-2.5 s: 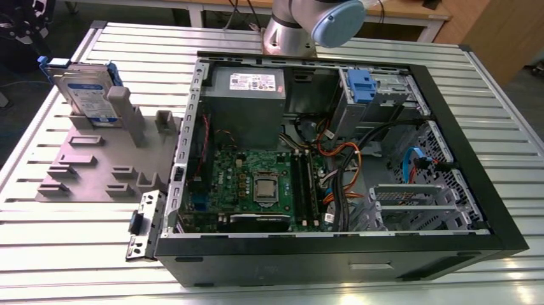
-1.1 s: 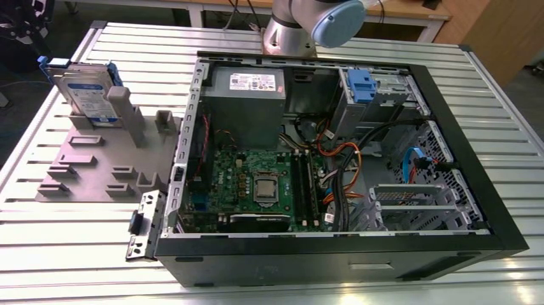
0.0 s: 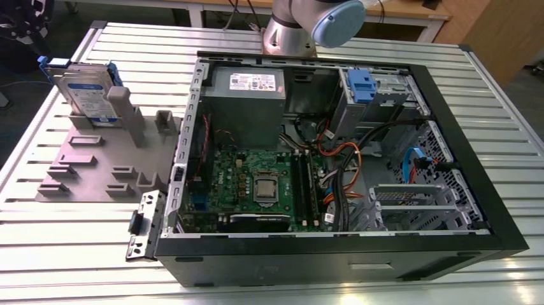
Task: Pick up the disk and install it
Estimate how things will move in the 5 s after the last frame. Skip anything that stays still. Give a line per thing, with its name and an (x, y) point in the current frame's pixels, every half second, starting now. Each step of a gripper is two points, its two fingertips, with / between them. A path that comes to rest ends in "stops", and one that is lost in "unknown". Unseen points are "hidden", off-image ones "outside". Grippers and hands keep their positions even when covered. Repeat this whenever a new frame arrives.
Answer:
gripper: (45, 50)/(45, 51) (45, 50)/(45, 51) (45, 51)/(45, 51) (45, 51)/(45, 51) (45, 51)/(45, 52) (45, 51)/(45, 52) (45, 51)/(45, 52) (47, 50)/(43, 54) (53, 48)/(40, 58) (57, 49)/(42, 63) (61, 49)/(46, 63)

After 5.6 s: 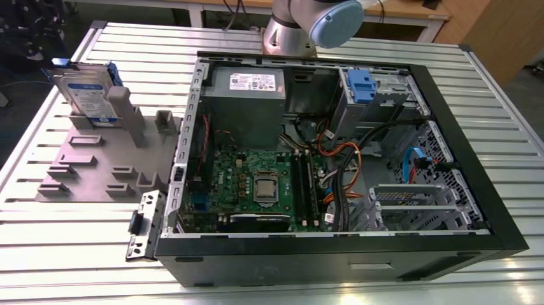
gripper: (63, 53)/(50, 66) (64, 56)/(51, 70) (66, 58)/(52, 75) (67, 61)/(54, 77) (69, 64)/(56, 81) (70, 65)/(57, 82) (70, 68)/(59, 82) stops

